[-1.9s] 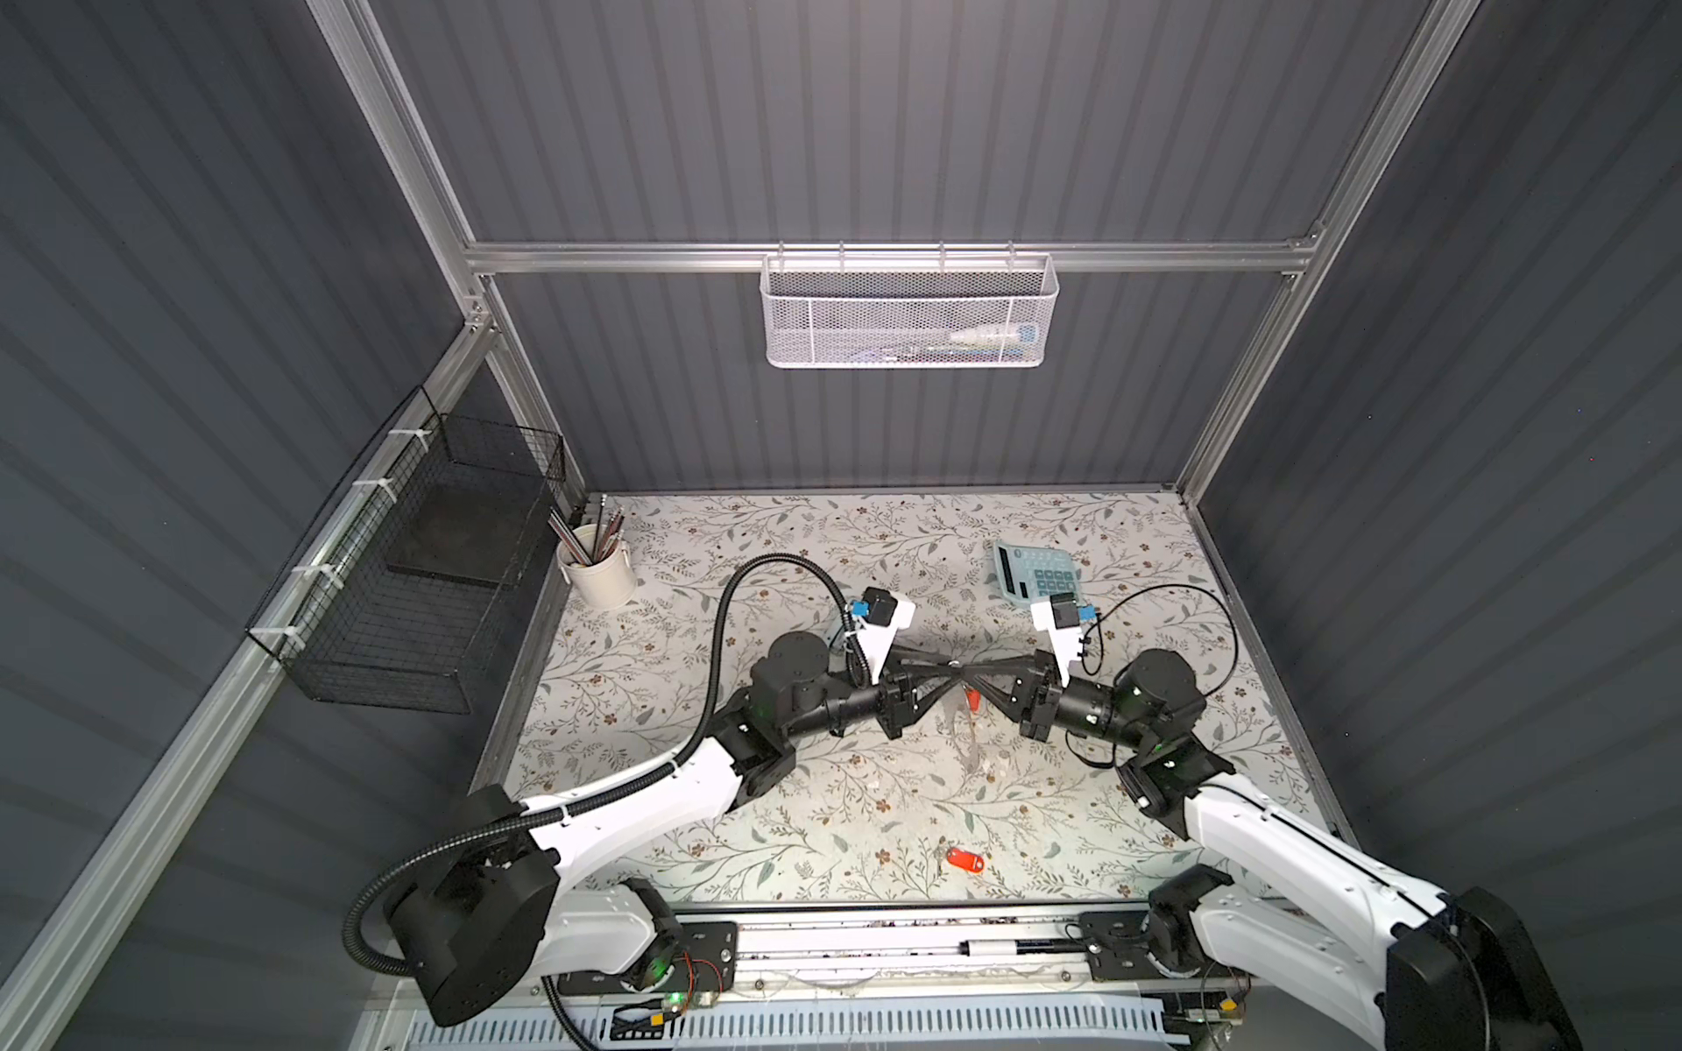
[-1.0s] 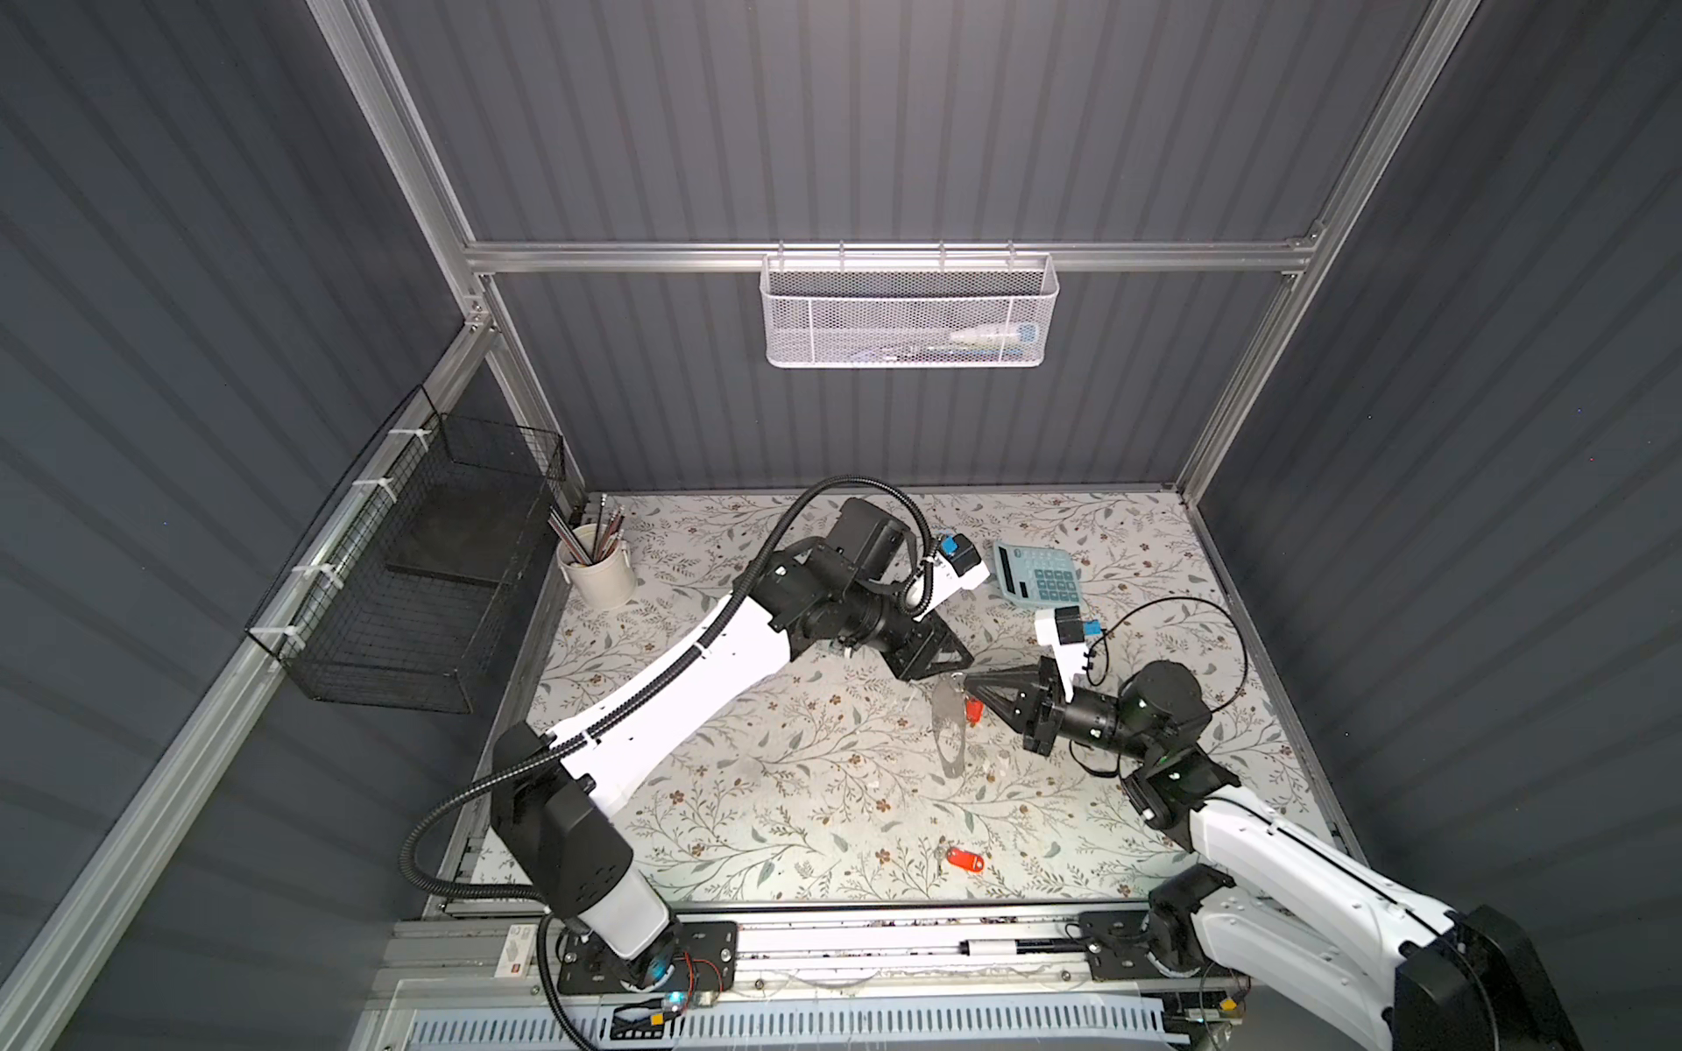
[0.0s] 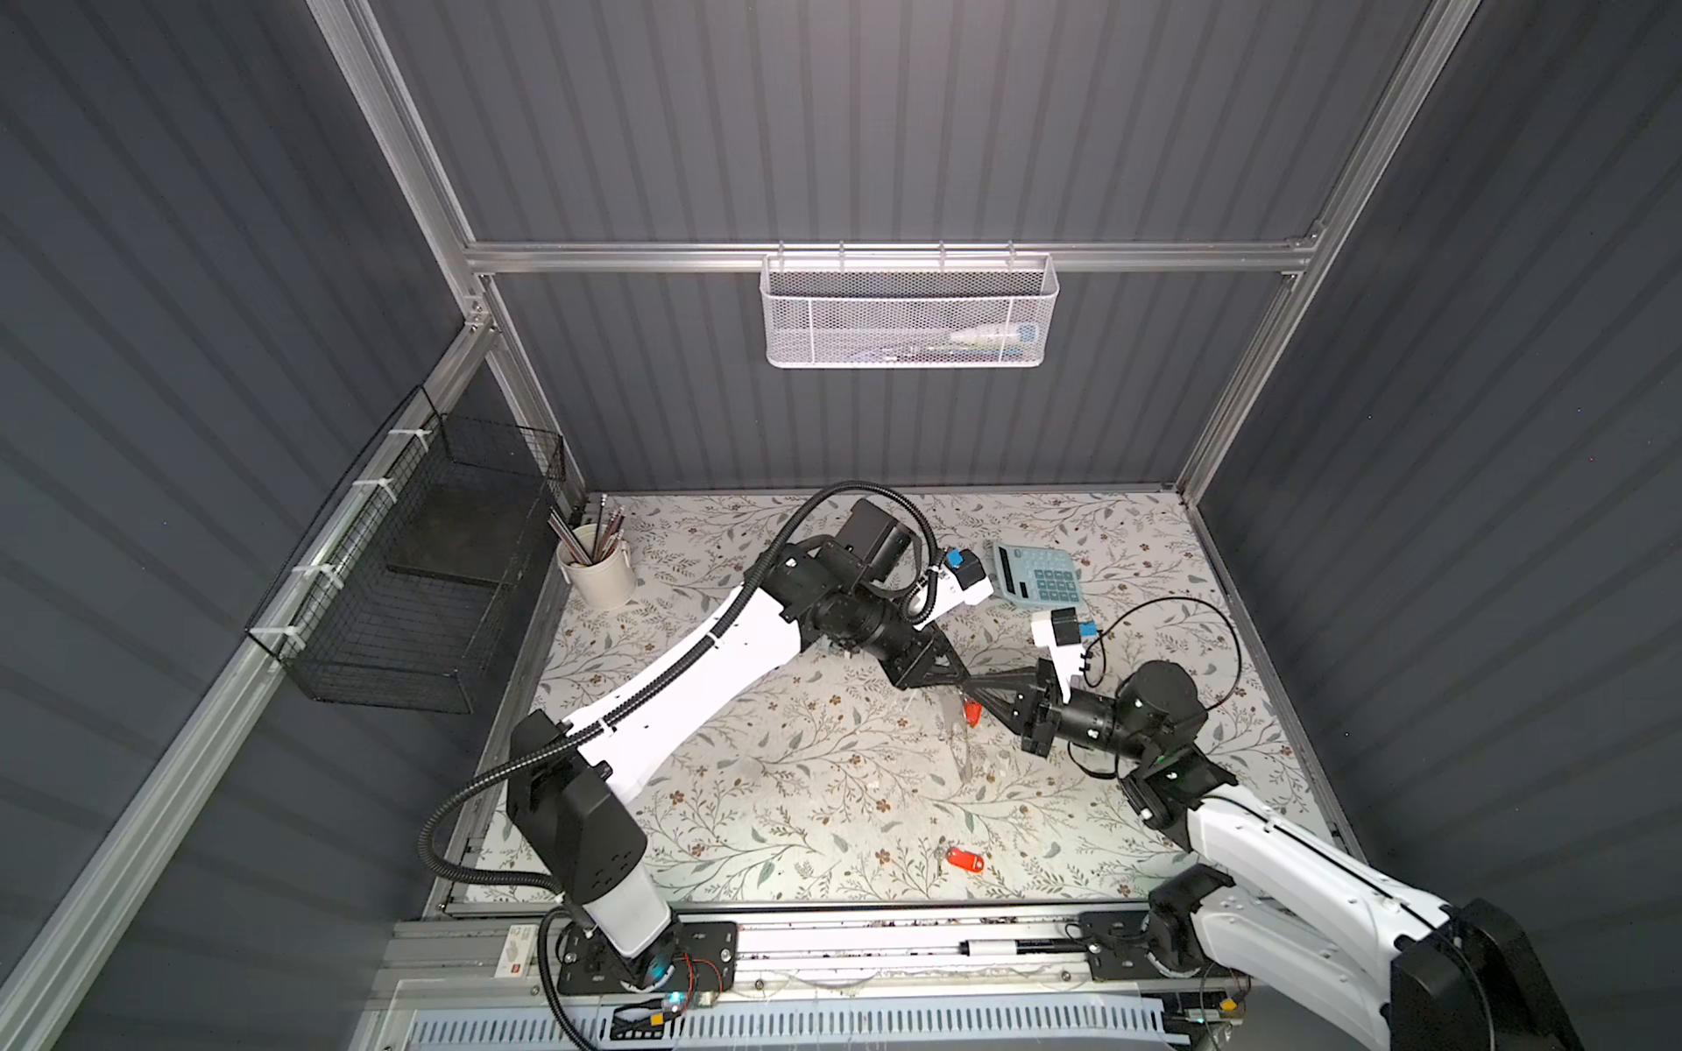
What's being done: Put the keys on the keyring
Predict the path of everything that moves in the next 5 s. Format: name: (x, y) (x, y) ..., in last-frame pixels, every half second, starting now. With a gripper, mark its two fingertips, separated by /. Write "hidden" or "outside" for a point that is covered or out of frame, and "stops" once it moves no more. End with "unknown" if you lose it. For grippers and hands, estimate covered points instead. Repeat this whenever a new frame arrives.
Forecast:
robot's left gripper: (960, 673)/(966, 681) (963, 680)/(963, 680) (962, 686)/(963, 687) (948, 689)/(949, 690) (954, 664)/(954, 665) (970, 661)/(971, 662) (974, 656)/(974, 657) (986, 645)/(987, 646) (990, 645)/(991, 646) (976, 648)/(977, 648) (975, 653)/(976, 654)
robot's right gripper: (965, 684)/(965, 683) (965, 684)/(965, 683) (966, 691)/(967, 686) (989, 673)/(1001, 656) (982, 679)/(994, 659) (974, 687)/(986, 666) (973, 682)/(976, 677) (972, 677)/(973, 676) (973, 676)/(974, 674) (976, 676)/(978, 674) (992, 666)/(1004, 655)

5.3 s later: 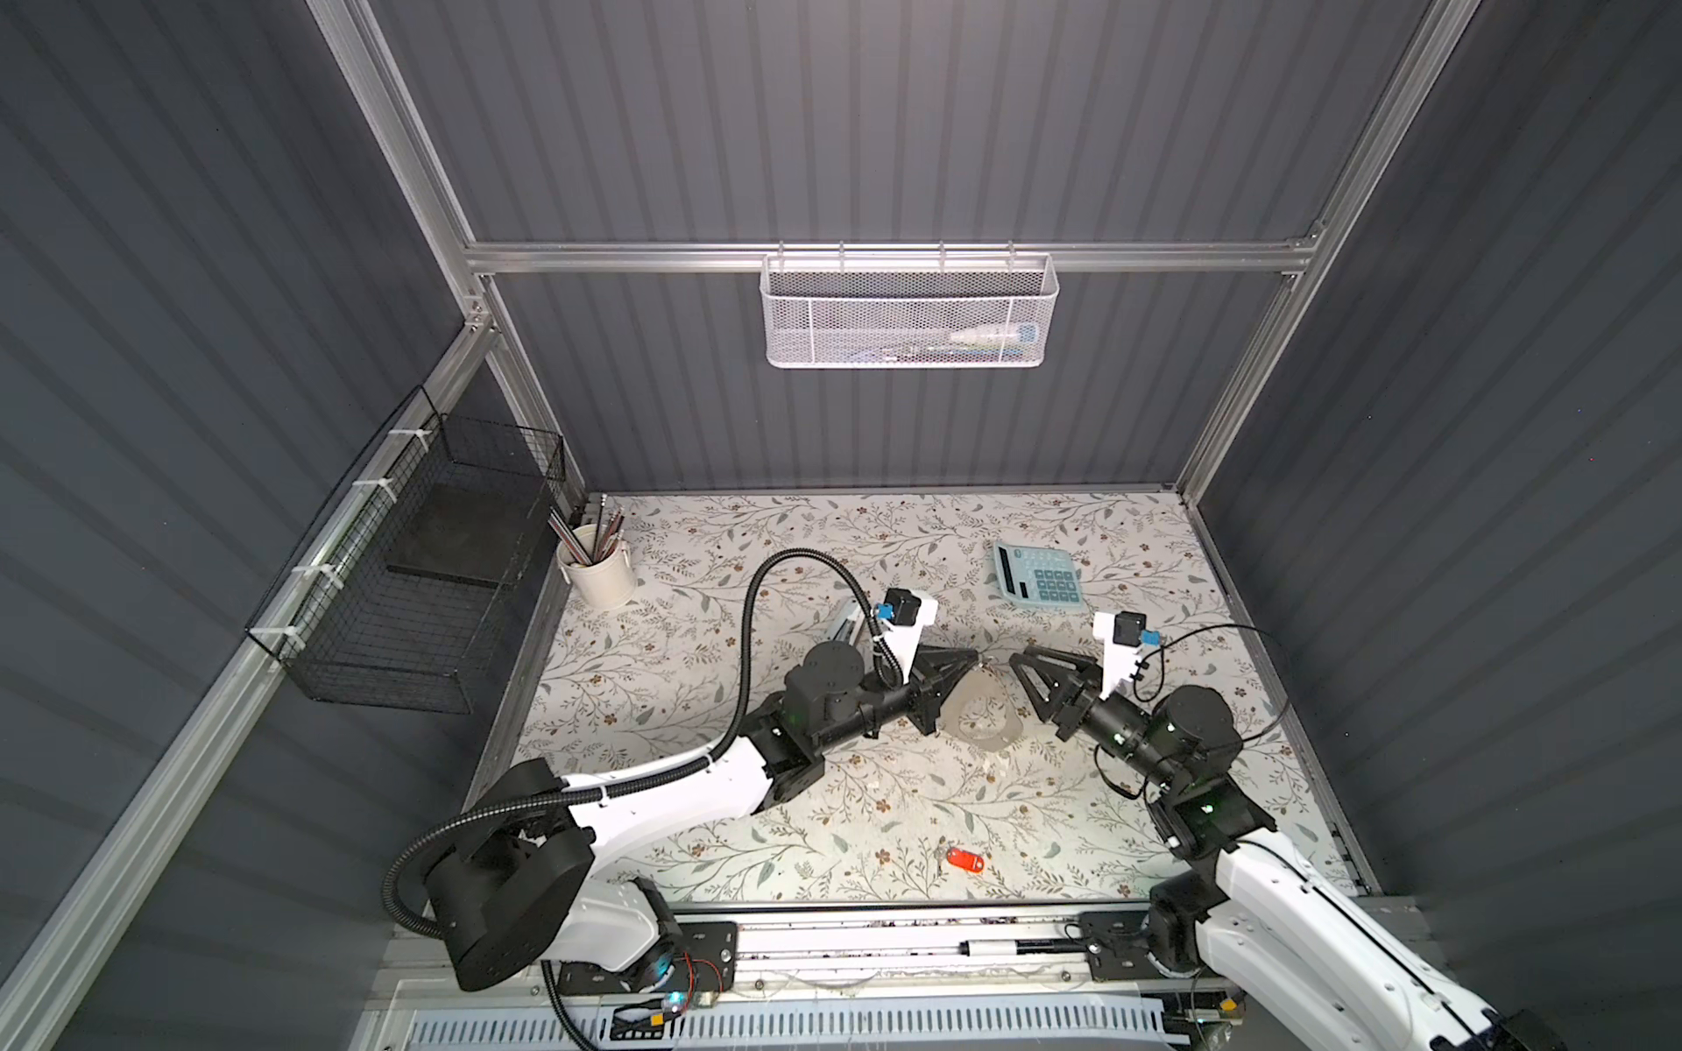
robot's left gripper: (976, 656)/(977, 656) (982, 664)/(983, 665) (983, 666)/(984, 667) (988, 672)/(989, 673) (988, 663)/(988, 664) (989, 660)/(989, 660) (988, 659)/(989, 660) (986, 659)/(987, 659) (983, 656)/(984, 657) (924, 636)/(947, 658) (954, 624)/(969, 654)
robot's right gripper: (1013, 657)/(1027, 649) (1004, 662)/(1018, 652) (1002, 663)/(1011, 654) (1009, 658)/(1016, 651) (997, 659)/(1001, 653) (1000, 654)/(1003, 647) (998, 658)/(1001, 651) (989, 665)/(990, 661) (988, 665)/(988, 664) (987, 672)/(987, 671) (983, 685)/(983, 683)

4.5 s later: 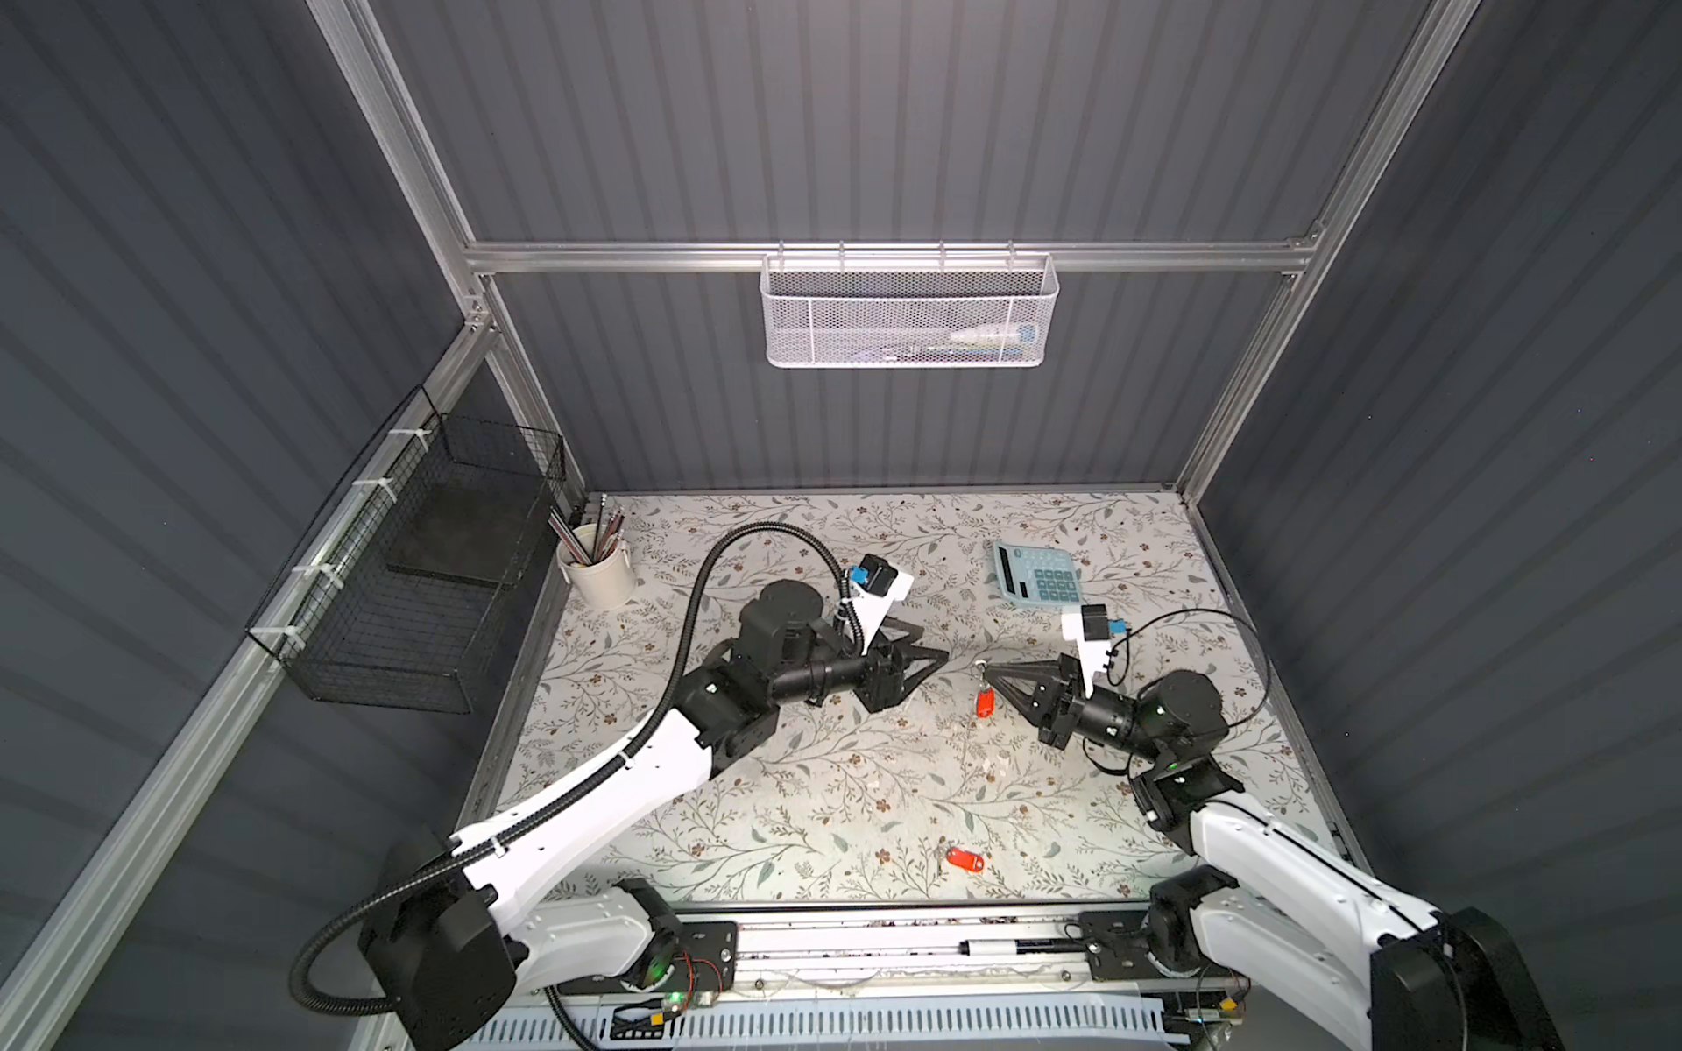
large metal keyring plate: (967, 717) (964, 731) (964, 733) (966, 735) (965, 738) (976, 722) (982, 709) (992, 687) (976, 669) (984, 676) (969, 676)
red-headed key: (985, 699) (983, 710) (980, 712) (982, 712) (979, 708) (982, 691) hidden hidden (1012, 636) hidden hidden
robot's left gripper: (924, 635)/(947, 659) (956, 625)/(969, 655) (966, 652)/(975, 678) (964, 665)/(970, 683) (966, 682)/(967, 687) (970, 674)/(971, 675) (985, 660)/(985, 661) (1001, 638)/(1001, 639) (1008, 624)/(1008, 625) stops
robot's right gripper: (986, 672)/(986, 671) (981, 687)/(981, 686) (977, 687)/(978, 686) (977, 687)/(977, 686) (978, 686)/(978, 685) (995, 672)/(1002, 657) (1011, 652)/(1021, 638) (1001, 649)/(1006, 640) (1000, 649)/(1006, 638) (1002, 643)/(1003, 642) (988, 647)/(988, 646)

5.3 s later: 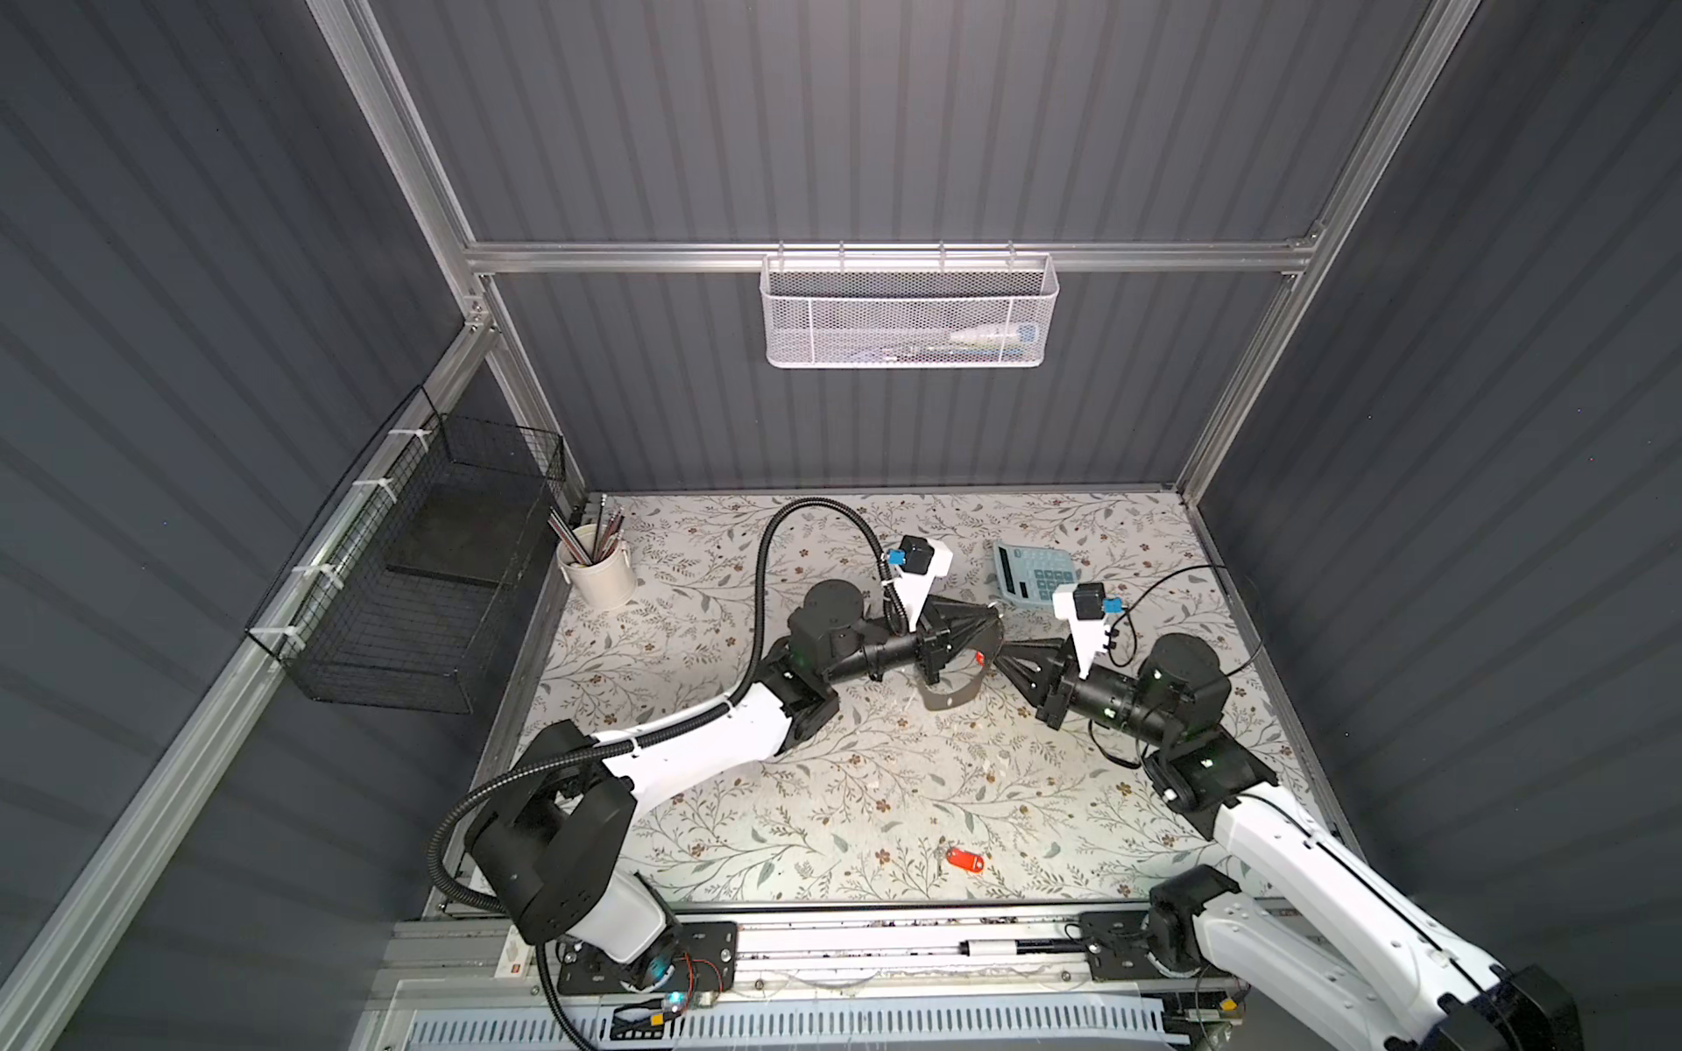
robot's left gripper: (996, 613)/(997, 614) (980, 600)/(981, 600) (975, 594)/(975, 595) (977, 599)/(978, 600) (978, 599)/(978, 600) (977, 601)/(978, 602) (973, 611)/(976, 619) (946, 596)/(956, 624) (959, 593)/(969, 618) (970, 613)/(980, 631) (968, 630)/(969, 631)
robot's right gripper: (988, 652)/(991, 648) (1012, 647)/(1030, 633) (1030, 601)/(1043, 592) (997, 606)/(1001, 597) (983, 606)/(985, 602) (981, 602)/(982, 602) (979, 616)/(979, 615) (983, 629)/(983, 628) stops

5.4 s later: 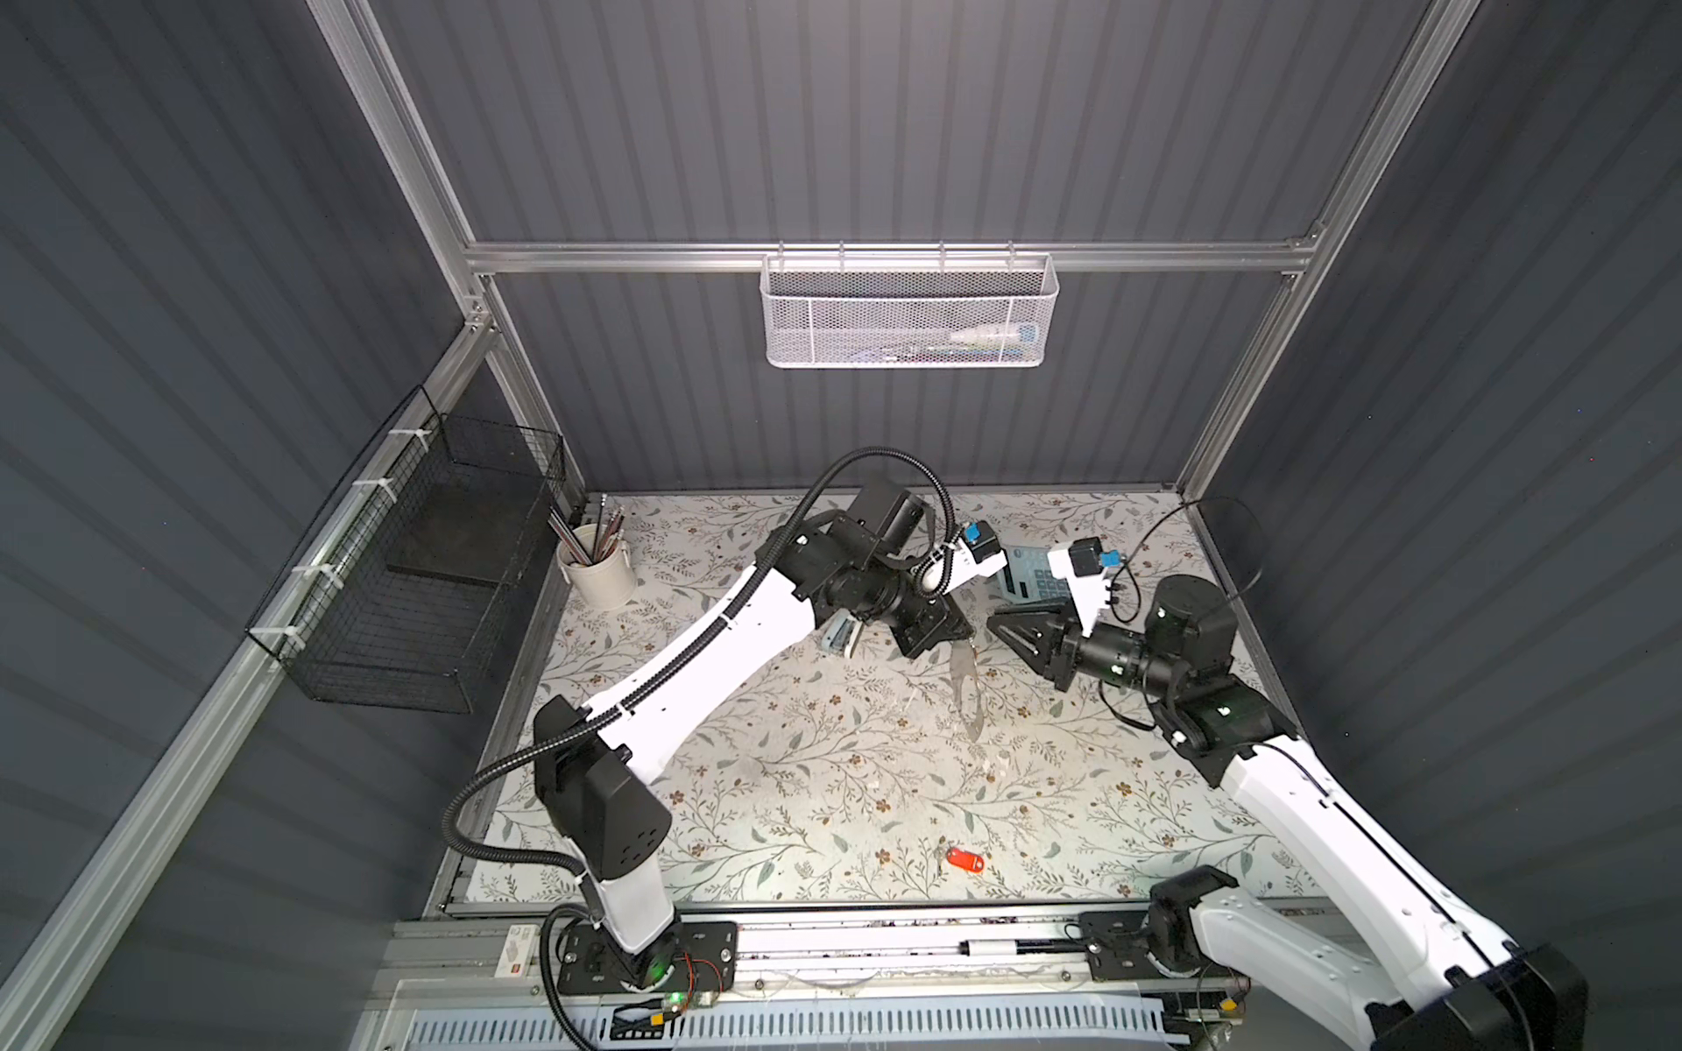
large metal keyring plate: (964, 683) (961, 668) (957, 653) (957, 644) (973, 661) (988, 678) (987, 673) (987, 673) (996, 678) (1012, 688) (999, 704)
robot's left gripper: (968, 633)/(969, 634) (990, 628)/(991, 629) (1000, 615)/(1000, 616) (1009, 607)/(1010, 608) (1006, 604)/(1006, 605) (996, 621)/(997, 622) (999, 612)/(999, 613) (994, 613)/(995, 614) (1001, 626)/(1002, 627) (1015, 653)/(1016, 654) (986, 703)/(986, 703)
robot's right gripper: (989, 621)/(996, 613) (1000, 628)/(1009, 616) (1000, 626)/(1004, 618) (991, 638)/(995, 631) (996, 638)/(997, 636) (1004, 643)/(1004, 641) (1003, 643)/(1004, 642) (1015, 644)/(1033, 635) (1040, 638)/(1077, 643) (1050, 645)/(1092, 655) (1041, 649)/(1081, 660)

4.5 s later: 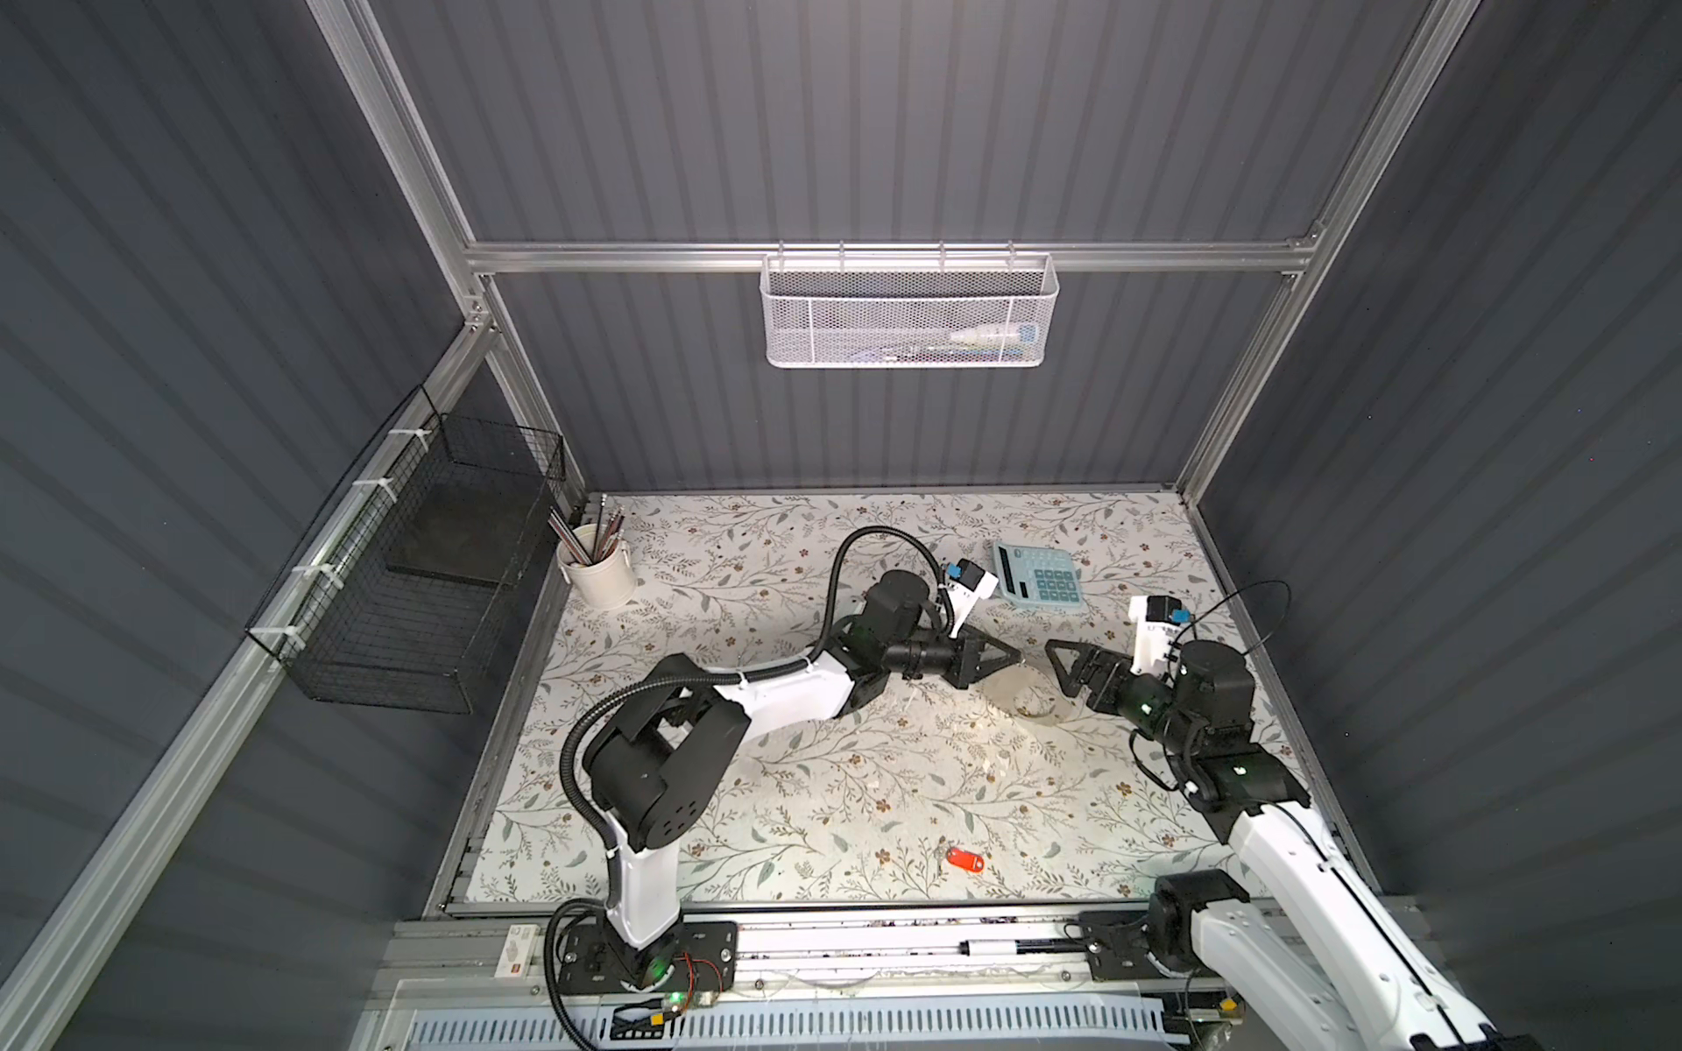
large metal keyring plate: (1012, 688) (999, 704) (986, 720) (972, 736) stops
robot's left gripper: (1015, 653)/(1016, 654) (986, 703)/(986, 703) (954, 727)/(954, 728) (927, 749)/(930, 750) (898, 759)/(913, 764) (891, 705)/(915, 707) (824, 690)/(865, 673) stops
robot's right gripper: (1050, 645)/(1092, 655) (1041, 649)/(1081, 660) (1041, 653)/(1080, 665) (1037, 658)/(1077, 671) (1035, 661)/(1072, 675) (1003, 678)/(1039, 682) (941, 711)/(967, 701) (925, 723)/(943, 713) stops

